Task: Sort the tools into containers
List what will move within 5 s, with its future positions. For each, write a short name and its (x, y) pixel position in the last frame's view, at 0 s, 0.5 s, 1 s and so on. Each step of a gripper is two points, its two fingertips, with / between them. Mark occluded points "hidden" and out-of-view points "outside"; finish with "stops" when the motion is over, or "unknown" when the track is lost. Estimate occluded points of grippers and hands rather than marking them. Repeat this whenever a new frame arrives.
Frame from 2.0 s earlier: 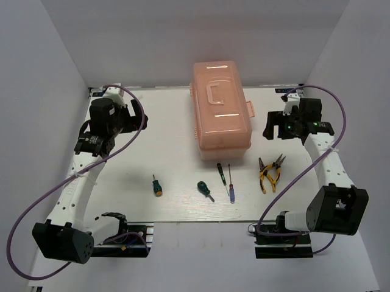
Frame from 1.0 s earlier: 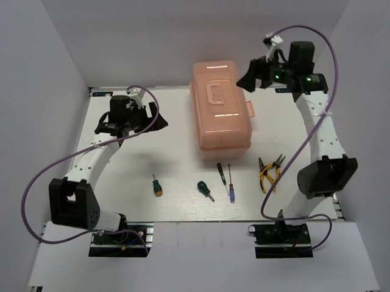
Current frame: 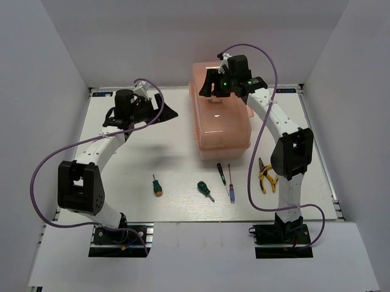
pink plastic toolbox: (221, 110) (221, 110) (217, 111) (216, 112) (216, 112) (216, 112) (216, 112) (216, 112) (218, 111) (205, 103) (198, 107)
robot's left gripper: (165, 117)/(177, 114) (173, 94)/(183, 94) (191, 84)/(199, 83) (202, 86)/(209, 82) (206, 89)/(213, 85) (207, 92)/(213, 88) (209, 94)/(215, 91) (212, 97)/(215, 95) (210, 96)/(212, 95) (160, 89)/(162, 88) (135, 107)/(147, 100)
robot's right gripper: (200, 94)/(212, 94) (202, 93)/(211, 95) (200, 91)/(208, 94) (201, 91)/(209, 94) (216, 101)/(221, 102) (251, 102)/(260, 104) (244, 112)/(254, 116) (242, 113)/(245, 115) (246, 110)/(246, 110) (253, 111)/(253, 111) (257, 106)/(266, 114)

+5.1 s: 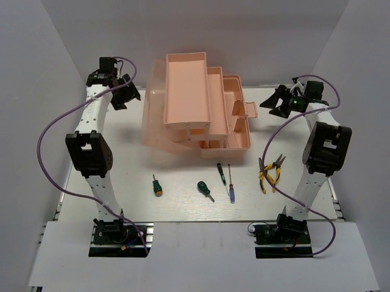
yellow-handled long-nose pliers: (274, 169) (274, 169) (274, 169) (275, 170) (270, 150) (253, 114) (232, 117) (235, 120) stops
robot's left gripper: (126, 107)/(139, 99) (140, 128)/(141, 128) (151, 153)/(163, 153) (165, 151)/(171, 151) (197, 160)/(203, 161) (221, 168)/(228, 173) (228, 169)/(236, 174) (229, 164)/(237, 169) (201, 175)/(213, 181) (193, 177)/(205, 182) (190, 178)/(203, 183)
robot's right gripper: (260, 106)/(269, 112) (277, 143)/(278, 141) (270, 173)/(269, 162) (268, 169)/(268, 169) (267, 157)/(267, 155) (240, 103)/(241, 102) (229, 105)/(233, 106) (274, 141)/(278, 136) (273, 180)/(277, 168) (274, 171)/(276, 161) (266, 195)/(269, 184)

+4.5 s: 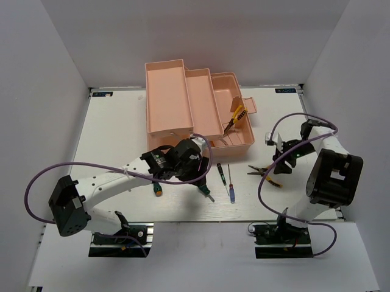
yellow-and-black pliers: (266, 174) (266, 174) (266, 174) (265, 174) (264, 173) (261, 135) (241, 111) (227, 126) (219, 133) stops
stubby green screwdriver: (205, 191) (205, 191) (205, 191) (205, 191) (205, 191) (205, 191) (205, 191) (205, 191) (204, 191) (207, 187) (219, 120)
robot's left gripper: (192, 177)/(205, 182) (190, 178)/(203, 183) (186, 180)/(199, 184) (185, 182)/(197, 186) (185, 184)/(196, 186) (180, 184)/(194, 187) (194, 185)/(206, 188) (196, 187)/(210, 190) (195, 189)/(207, 191) (204, 188)/(212, 191) (221, 112)/(229, 114)
robot's right gripper: (274, 173)/(275, 163) (266, 193)/(269, 183) (262, 189)/(264, 177) (268, 182)/(273, 171) (271, 177)/(271, 177) (266, 133)/(267, 132) (236, 103)/(237, 103) (226, 107)/(234, 108) (235, 120)/(243, 121) (244, 129)/(244, 129) (254, 145)/(256, 144)

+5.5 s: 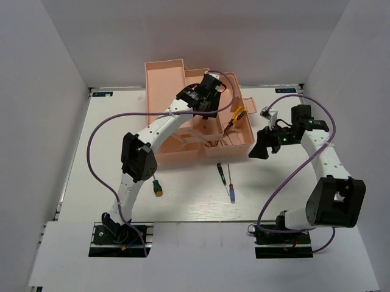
stubby green screwdriver with orange cap: (157, 186) (157, 186) (157, 186) (157, 186) hidden (173, 184) (205, 145) (206, 102) hidden hidden hidden
robot's left gripper: (199, 111)/(212, 114) (201, 93)/(201, 93) (121, 140)/(137, 136) (118, 152)/(134, 147) (115, 155)/(131, 150) (125, 155)/(139, 152) (173, 155)/(178, 155) (190, 165)/(201, 169) (214, 175)/(226, 178) (214, 173)/(226, 175) (216, 171)/(224, 173)
robot's right gripper: (249, 155)/(257, 147) (225, 167)/(225, 167) (176, 196)/(182, 182) (152, 195)/(166, 183) (157, 189)/(163, 184) (179, 194)/(180, 187) (212, 151)/(216, 143) (206, 107)/(212, 102) (220, 111)/(223, 109) (257, 141)/(259, 141) (255, 152)/(258, 152)

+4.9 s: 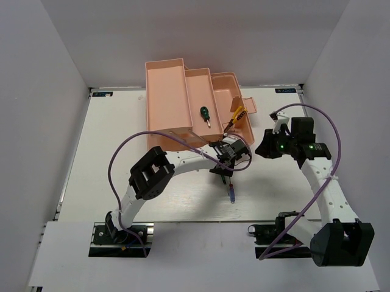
thin black-and-green screwdriver: (223, 178) (219, 178) (215, 178) hidden (163, 109) (156, 113) (152, 115) stops
blue-handled screwdriver: (231, 185) (231, 185) (231, 185) (231, 185) (231, 185) (233, 187) (221, 159) (177, 92) (166, 108) stops
robot's left gripper: (216, 171)/(225, 173) (219, 171)/(221, 172) (224, 155)/(227, 156) (188, 98)/(191, 98) (160, 94)/(162, 94) (155, 95)/(172, 94) (126, 121)/(146, 116) (131, 169)/(147, 159) (135, 181)/(150, 170) (137, 181)/(152, 171) (127, 195)/(142, 182)
robot's right gripper: (256, 151)/(258, 151) (251, 162)/(256, 160) (248, 183)/(255, 179) (234, 194)/(240, 190) (226, 191)/(237, 186) (231, 185)/(232, 185) (221, 155)/(222, 154) (175, 91)/(176, 90) (166, 107)/(174, 100) (174, 149)/(171, 138) (169, 165)/(166, 152)

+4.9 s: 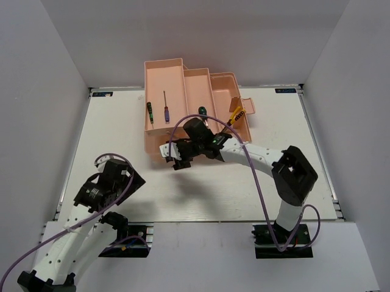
pink plastic toolbox: (196, 113) (196, 113) (197, 112) (199, 110) (199, 110) (202, 109) (206, 107) (214, 103) (220, 104) (224, 108) (225, 109)
yellow-handled long-nose pliers: (233, 120) (233, 120) (235, 119) (237, 119) (239, 118) hidden (243, 116) hidden hidden hidden hidden
stubby green screwdriver: (203, 116) (203, 116) (206, 116) (215, 115) hidden hidden hidden hidden hidden hidden hidden
thin black-and-green screwdriver: (150, 114) (150, 114) (153, 116) (169, 114) (181, 115) (188, 115) (192, 114) (201, 112) (204, 115) stops
blue-handled screwdriver: (166, 108) (166, 108) (167, 110) (174, 107) (185, 108) (191, 107) (195, 107) (203, 106) (208, 109) (210, 112) (211, 112)
robot's left gripper: (128, 194)/(143, 181) (132, 199)/(147, 187) (153, 193)/(163, 183) (166, 184)/(169, 180) (167, 152)/(169, 147) (168, 137)/(171, 131) (168, 127)/(171, 122) (174, 102)/(178, 97) (193, 91)/(196, 87) (199, 92)/(205, 85) (170, 115)/(181, 107)
robot's right gripper: (171, 166)/(167, 153) (165, 162)/(162, 152) (167, 156)/(167, 156) (171, 147)/(171, 147) (183, 145)/(183, 145) (184, 140)/(187, 124) (244, 78)/(244, 78) (258, 127)/(258, 127) (248, 127)/(248, 127) (265, 119)/(265, 119) (259, 105)/(269, 102)

